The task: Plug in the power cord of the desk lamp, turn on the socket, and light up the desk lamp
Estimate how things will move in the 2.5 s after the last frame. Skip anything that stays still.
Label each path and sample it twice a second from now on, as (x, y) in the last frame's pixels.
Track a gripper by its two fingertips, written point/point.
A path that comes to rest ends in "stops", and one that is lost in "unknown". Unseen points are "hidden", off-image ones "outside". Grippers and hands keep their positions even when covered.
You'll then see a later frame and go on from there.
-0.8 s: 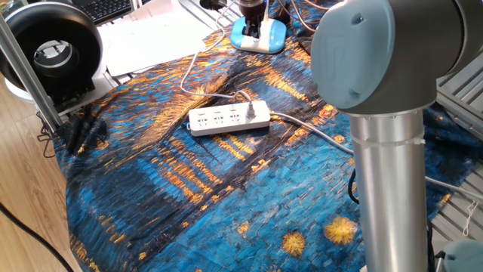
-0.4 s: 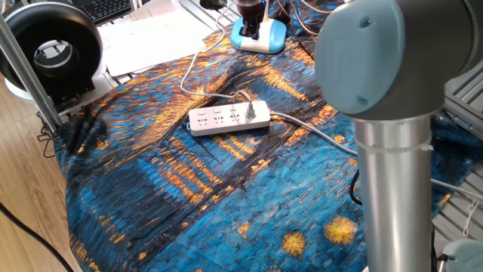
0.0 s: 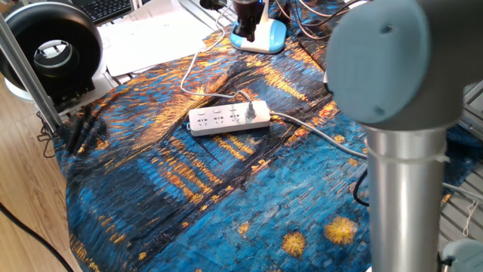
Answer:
gripper: (251, 41)/(251, 41) (244, 45)/(245, 45) (233, 48)/(233, 48) (236, 53)/(236, 53) stops

